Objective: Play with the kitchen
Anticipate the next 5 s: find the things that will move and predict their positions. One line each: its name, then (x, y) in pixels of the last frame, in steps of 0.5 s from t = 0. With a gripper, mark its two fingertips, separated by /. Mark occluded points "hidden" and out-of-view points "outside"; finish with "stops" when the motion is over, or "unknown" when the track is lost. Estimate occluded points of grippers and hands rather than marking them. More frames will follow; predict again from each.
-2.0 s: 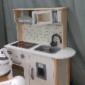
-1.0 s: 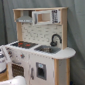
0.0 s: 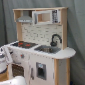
gripper: (12, 52)/(12, 52) (10, 54)/(12, 58) (10, 54)/(12, 60) (6, 49)/(9, 56) (4, 49)/(8, 55) (3, 49)/(8, 54) (2, 48)/(8, 52) (4, 49)/(9, 53) (4, 50)/(10, 53) (4, 51)/(10, 52) (6, 52)/(12, 52)

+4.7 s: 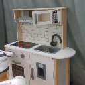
gripper: (5, 51)/(11, 52) (6, 52)/(12, 52) (7, 53)/(13, 53) (10, 53)/(10, 53) stops

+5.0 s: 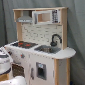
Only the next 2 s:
gripper: (10, 53)/(10, 53) (10, 53)/(10, 53) (10, 53)/(10, 53) (11, 53)/(11, 53) (8, 52)/(14, 55)

